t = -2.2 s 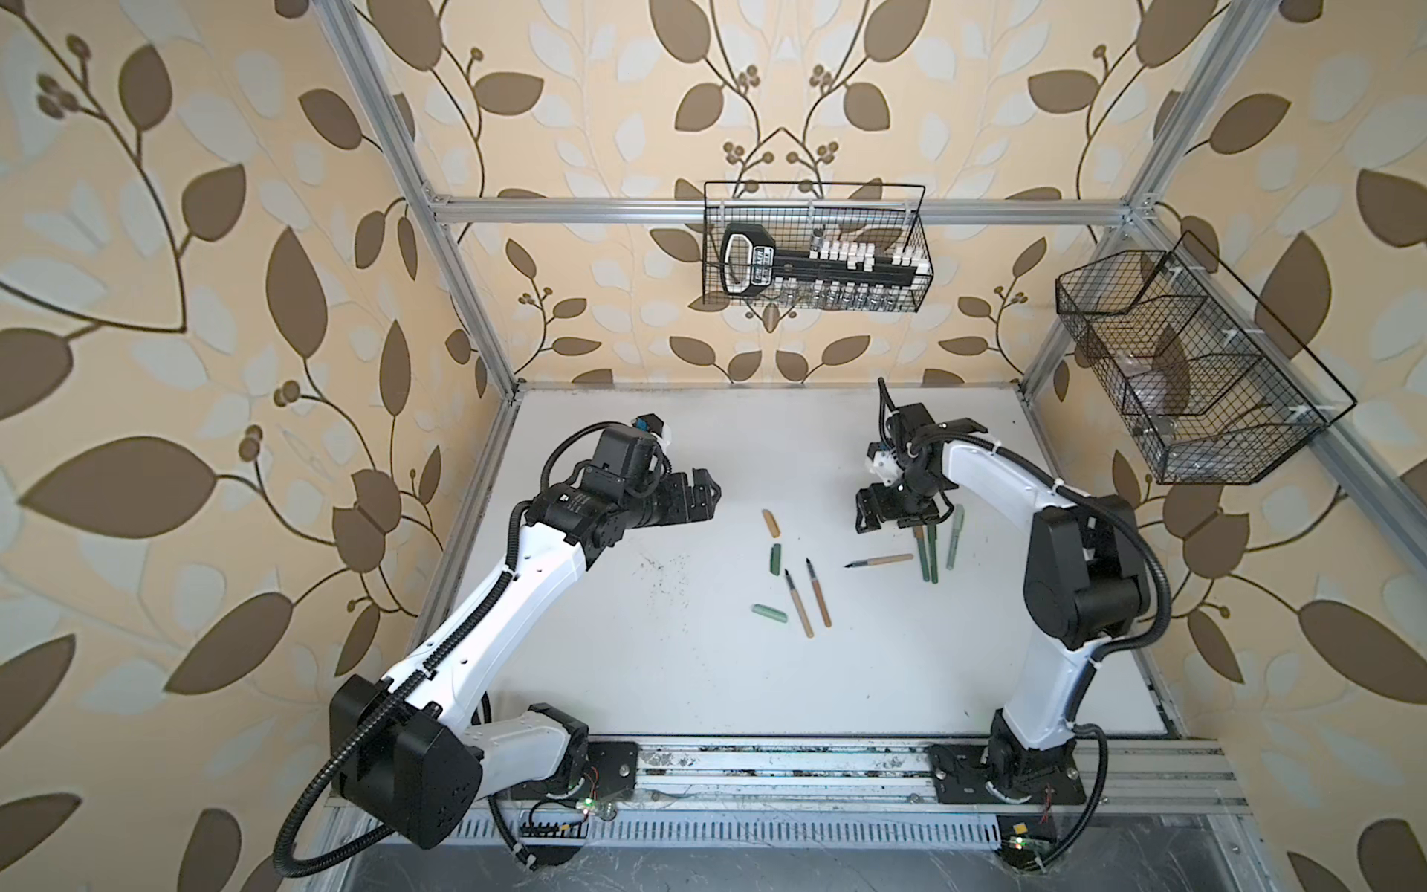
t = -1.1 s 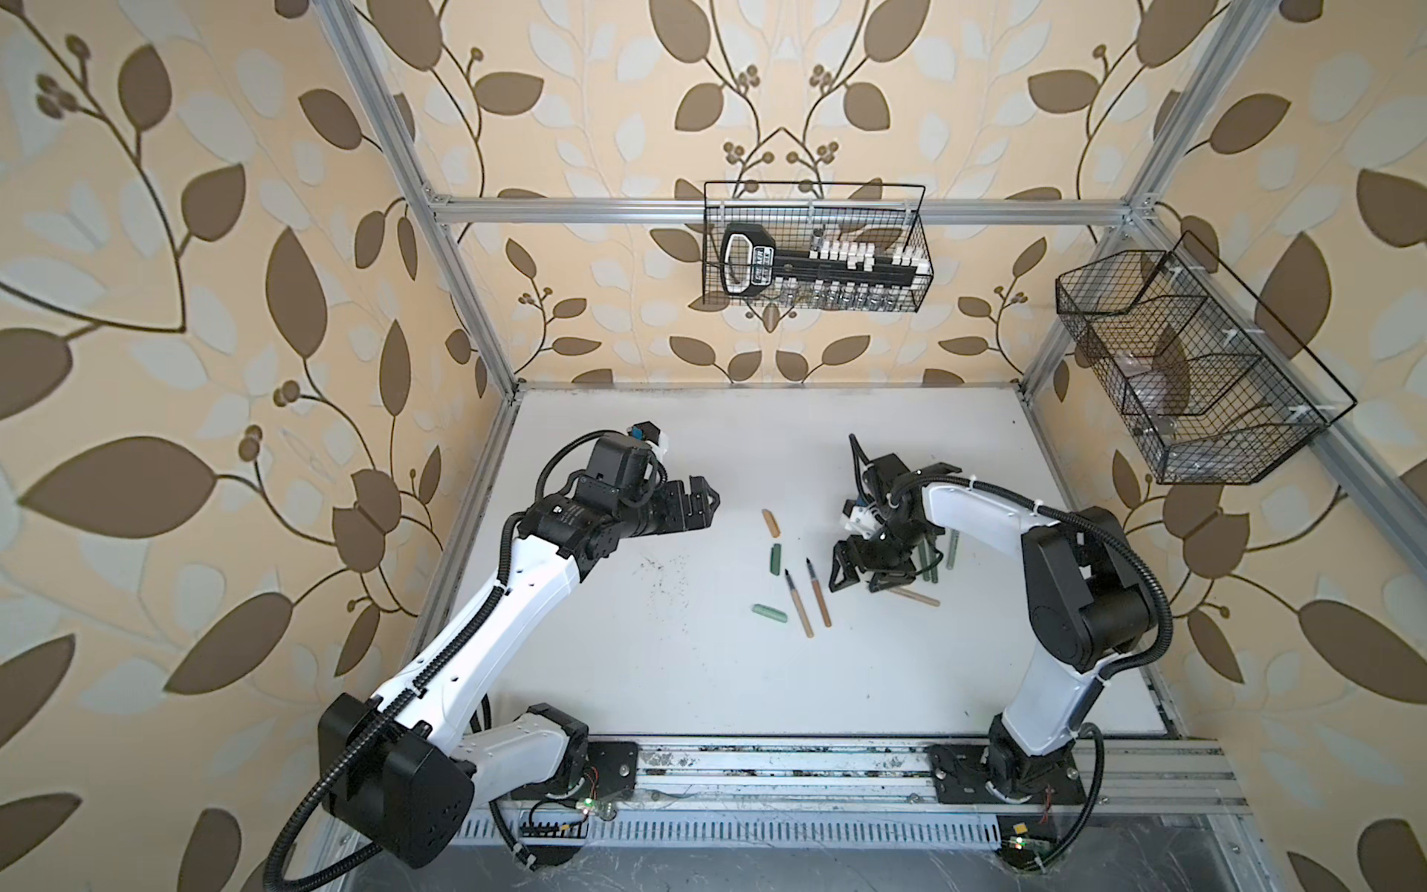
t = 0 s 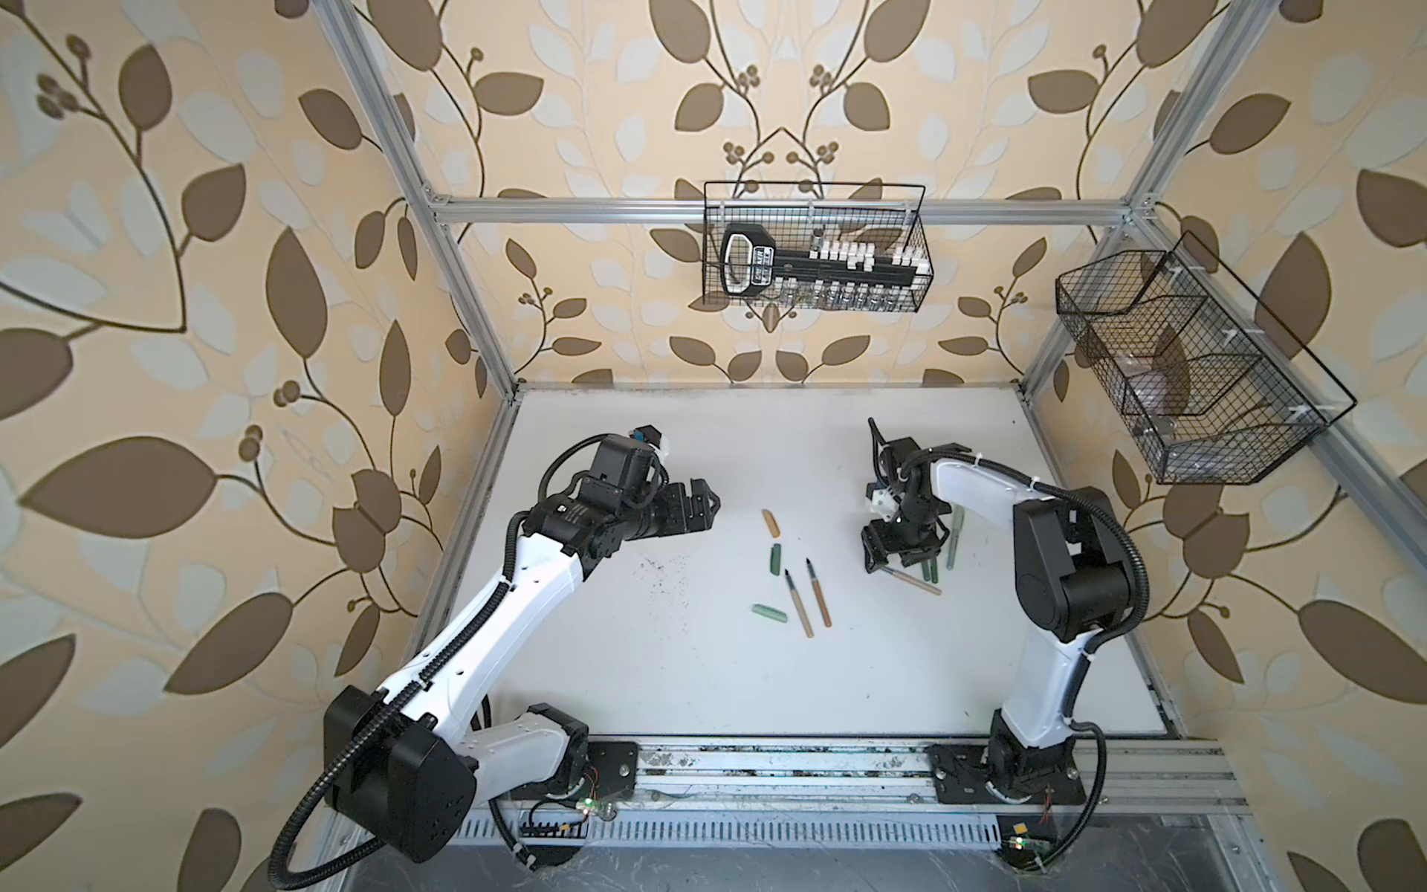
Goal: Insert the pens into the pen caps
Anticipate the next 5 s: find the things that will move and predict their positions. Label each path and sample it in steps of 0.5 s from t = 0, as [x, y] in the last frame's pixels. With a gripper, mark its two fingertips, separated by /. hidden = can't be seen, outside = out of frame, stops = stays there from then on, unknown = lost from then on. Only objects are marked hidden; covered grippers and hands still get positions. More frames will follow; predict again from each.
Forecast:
tan pen: [907, 578] [891, 585] [870, 593] [855, 589] [848, 589] [864, 574] [861, 558] [857, 542] [851, 529] [831, 535] [817, 554]
robot's left gripper: [663, 511]/[716, 502] [667, 504]/[721, 495] [674, 511]/[726, 502] [731, 539]/[781, 531] [752, 526]/[783, 514] [763, 523]/[784, 513] [759, 518]/[775, 511] [761, 522]/[778, 516] [766, 527]/[776, 523] stops
robot's right gripper: [869, 570]/[903, 565] [888, 582]/[904, 576] [854, 581]/[859, 579] [849, 598]/[866, 592] [855, 618]/[862, 615] [867, 603]/[870, 603] [858, 577]/[860, 576] [858, 561]/[860, 561] [857, 560]/[859, 559] [836, 567]/[838, 566] [823, 585]/[825, 585]

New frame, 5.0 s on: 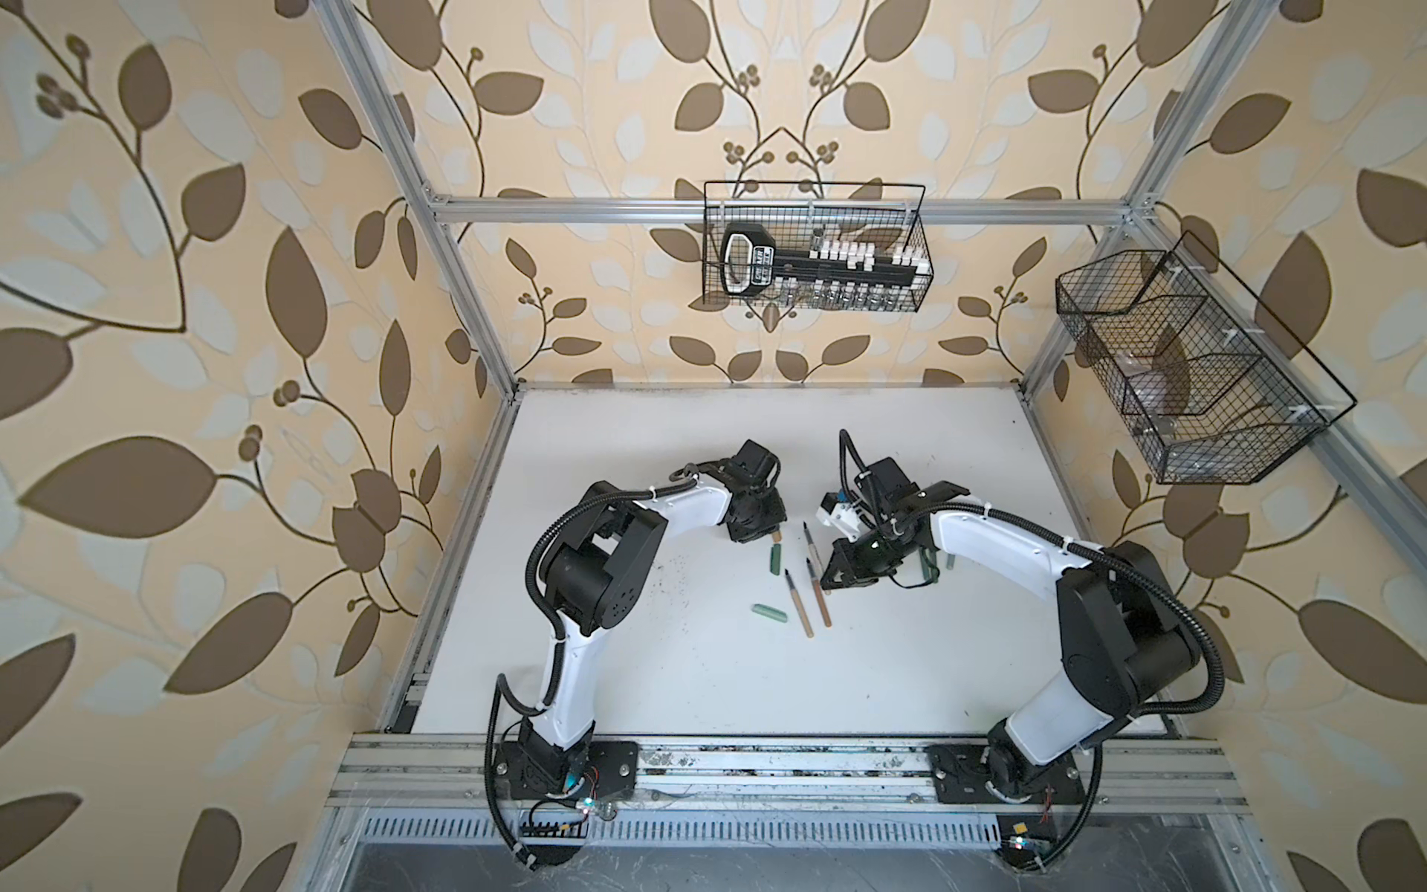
robot's left gripper: [772, 529]/[777, 527] [765, 529]/[770, 526] [770, 518]/[774, 516] [781, 510]/[785, 508] [786, 508]/[791, 506] [788, 508]/[792, 505] stops

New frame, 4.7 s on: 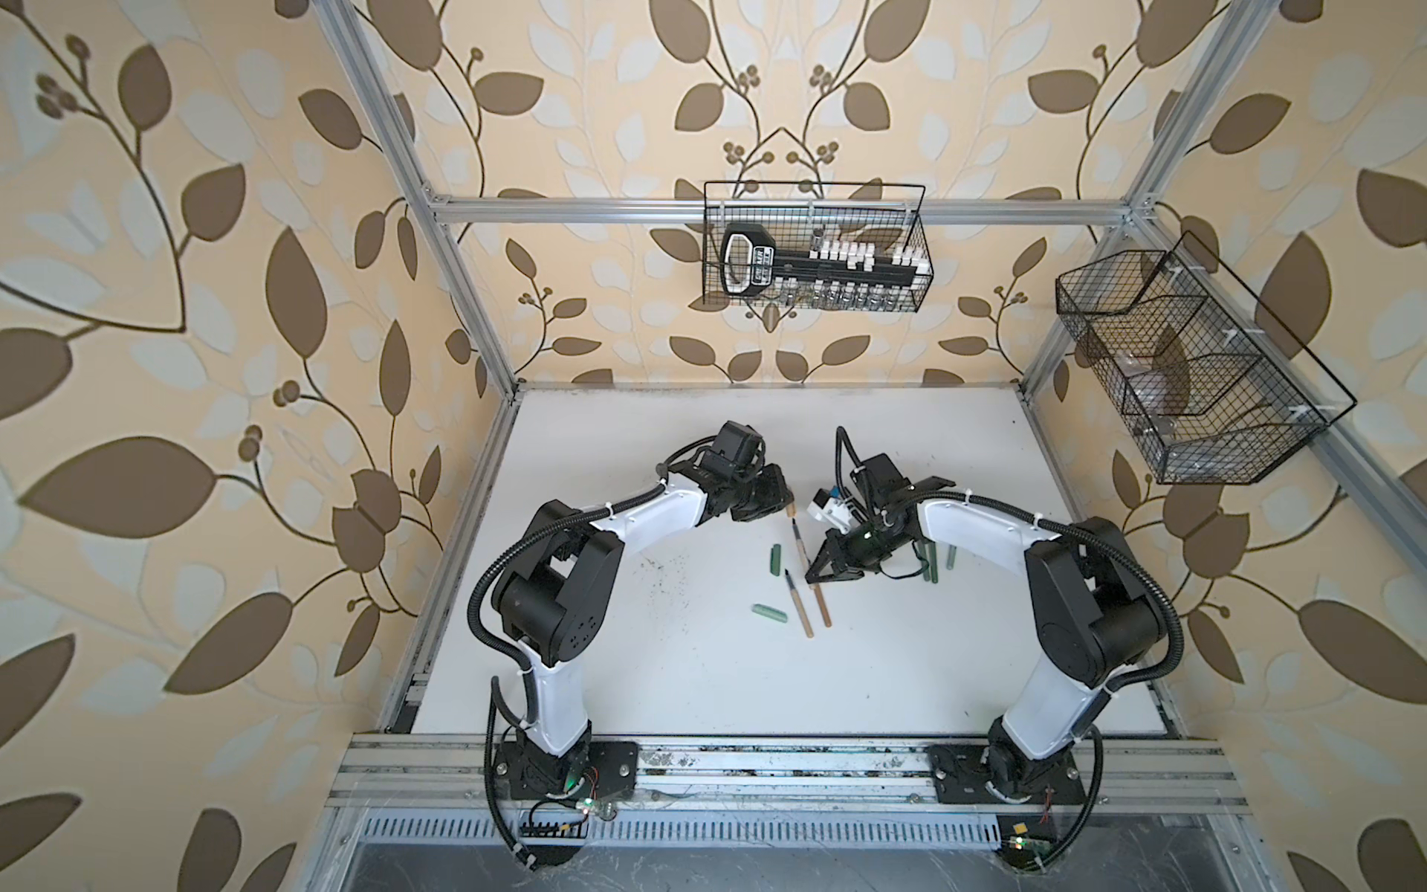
tan pen: [803, 551] [803, 551] [803, 546] [803, 542] [795, 543] [787, 544] [777, 543] [770, 538] [769, 532] [763, 522] [768, 512]
tan pen cap: [787, 506] [787, 502] [787, 508] [792, 506] [781, 501] [771, 496] [765, 493] [763, 495] [761, 495] [757, 489] [765, 481]
robot's left gripper: [787, 500]/[792, 498] [788, 497]/[792, 495] [786, 500]/[791, 499] [789, 498]/[794, 497] [780, 495]/[785, 493] [759, 484]/[763, 483] stops
robot's right gripper: [808, 579]/[809, 579] [807, 578]/[809, 578] [807, 575]/[809, 575] [808, 570]/[809, 571] [807, 569]/[809, 569] [786, 579]/[788, 579] [780, 576]/[782, 576] [771, 568]/[773, 568] [770, 561]/[772, 561] [762, 546]/[764, 547] [765, 541]/[766, 541]

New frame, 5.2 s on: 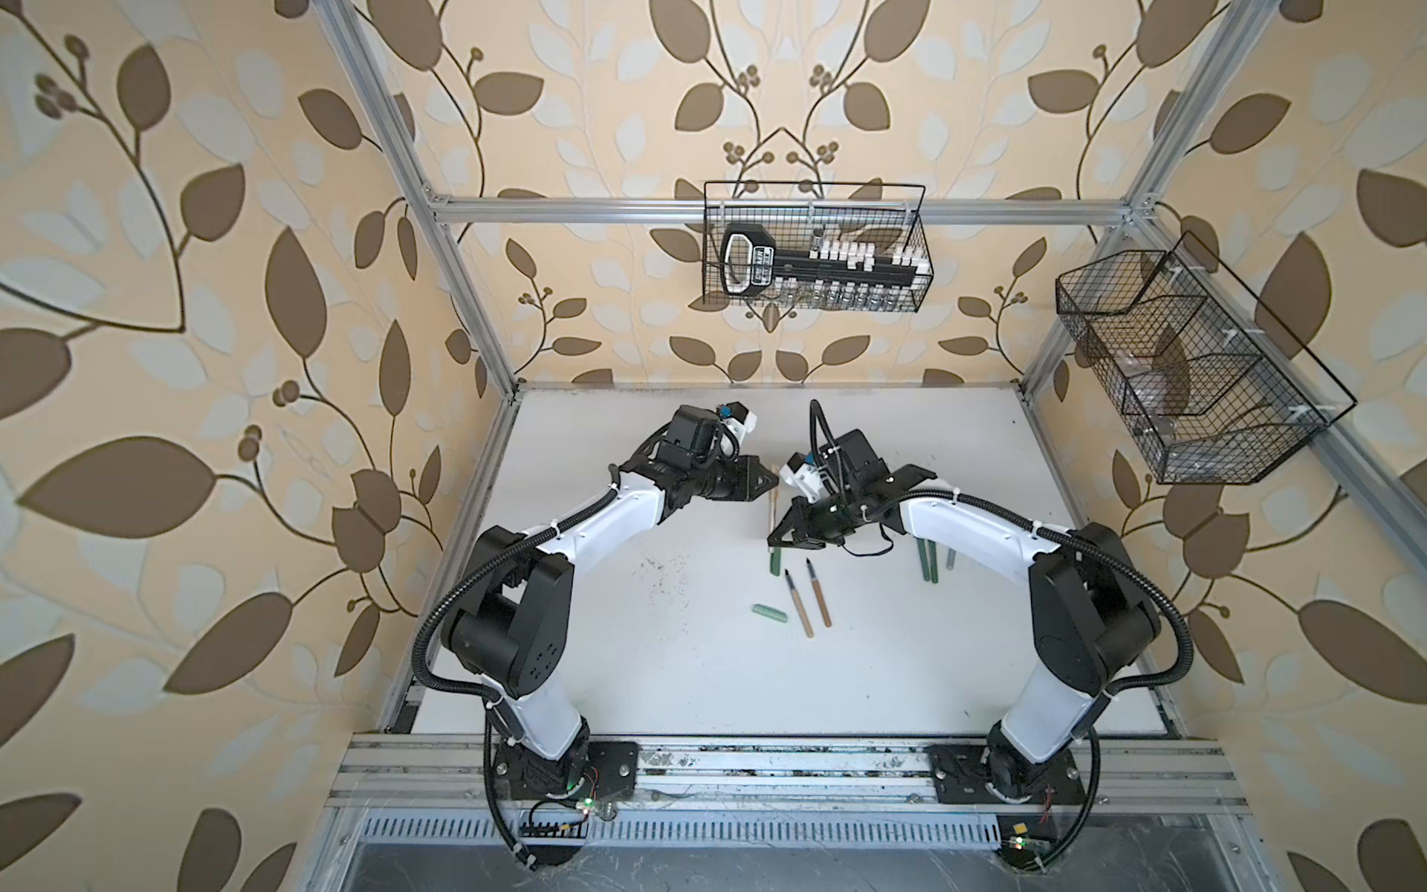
tan pen: [774, 508] [800, 500] [810, 492] [812, 487] [810, 484] [807, 484] [814, 491] [814, 489] [814, 476] [825, 499] [870, 540]
tan pen cap: [771, 477] [798, 468] [809, 461] [811, 455] [808, 453] [805, 453] [812, 457] [811, 456] [809, 445] [821, 467] [867, 506]
robot's left gripper: [774, 483]/[778, 483] [788, 505]/[803, 505] [795, 492]/[817, 490] [824, 471]/[829, 470] [824, 467]/[828, 466] [814, 459]/[833, 455] [814, 438]/[825, 434] [819, 441]/[823, 440] [814, 421]/[818, 422] [801, 454]/[819, 450] [734, 487]/[773, 476]
robot's right gripper: [771, 539]/[773, 539] [799, 531]/[800, 531] [811, 522]/[812, 522] [814, 512]/[815, 511] [805, 495]/[812, 495] [799, 494]/[801, 494] [805, 502]/[807, 501] [807, 501]/[809, 501] [806, 477]/[809, 476] [815, 507]/[817, 506] [876, 561]/[880, 561]

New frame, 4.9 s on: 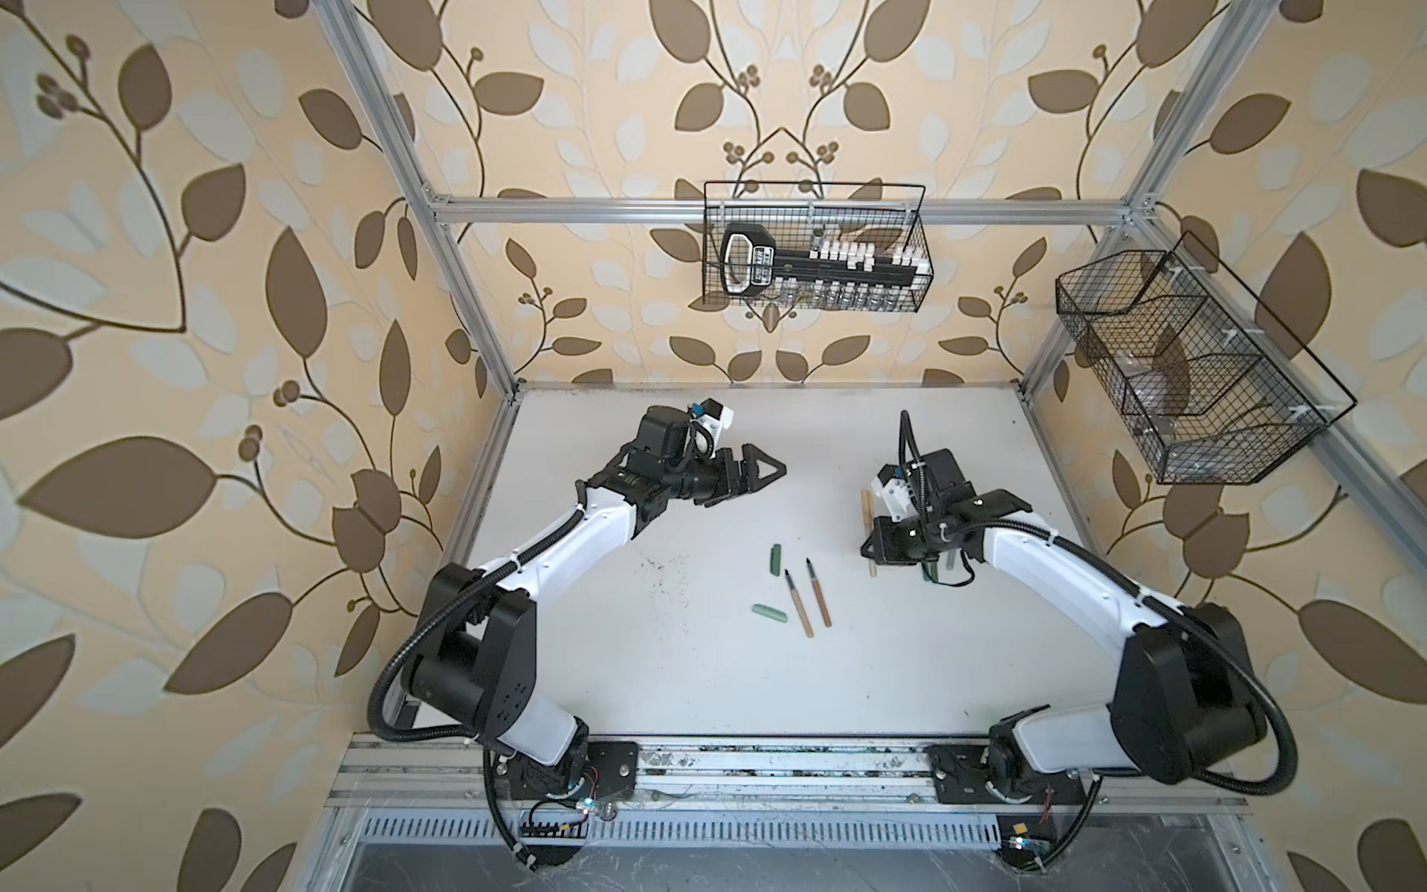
tan pen: [870, 540] hidden hidden [910, 544] stops
tan pen cap: [867, 506] hidden hidden [903, 517] stops
brown pen: [818, 593] [818, 593] [817, 593] [813, 593] [802, 596] stops
robot's left gripper: [749, 482]/[784, 469] [691, 530]/[739, 522] [695, 551]/[745, 543] [690, 559]/[742, 552] [671, 559]/[725, 551] [663, 557]/[717, 548] [655, 564]/[709, 554] [634, 562]/[690, 549] [626, 566]/[683, 552] stops
robot's right gripper: [863, 552]/[867, 552] [906, 555]/[913, 554] [846, 572]/[877, 562] [791, 591]/[819, 581] [766, 540]/[793, 532] [756, 560]/[779, 553] [750, 583]/[774, 568] [755, 573]/[782, 550] [767, 586]/[792, 560] [755, 584]/[778, 557] [757, 573]/[768, 562]

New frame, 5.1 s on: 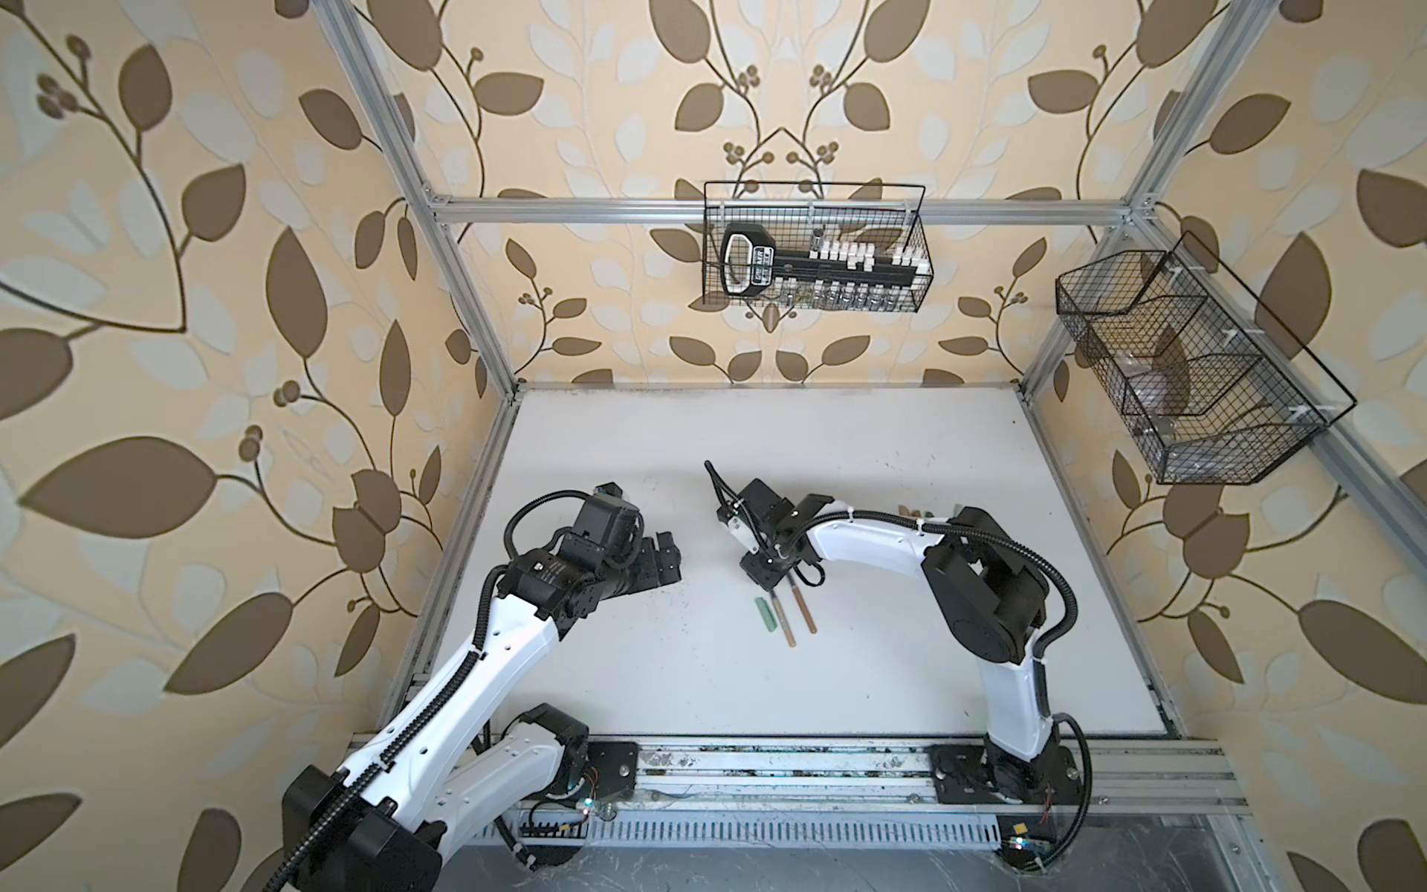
dark green pen cap: hidden [765, 564] [752, 564] [739, 564] [724, 566] [705, 570] [696, 571] [696, 571] [716, 573] [727, 571] [729, 571]
brown pen: [800, 600] [800, 600] [800, 600] [800, 600] [800, 600] [800, 600] hidden hidden [792, 613] [765, 629] [758, 622]
robot's left gripper: [619, 570]/[676, 555] [643, 569]/[696, 555] [692, 551]/[732, 539] [718, 550]/[737, 543] [723, 549]/[728, 547] [692, 548]/[698, 546] [689, 553]/[695, 552] [689, 554]/[695, 552] [711, 553]/[716, 552] [722, 552]/[726, 551] [725, 552]/[729, 551]
robot's right gripper: [758, 572]/[766, 564] [767, 562]/[771, 558] [758, 565]/[761, 562] [734, 571]/[737, 568] [724, 570]/[732, 566] [785, 592]/[808, 585] [800, 609]/[822, 602] [792, 598]/[799, 596] [793, 618]/[797, 616] [764, 636]/[767, 634] [761, 632]/[763, 629]

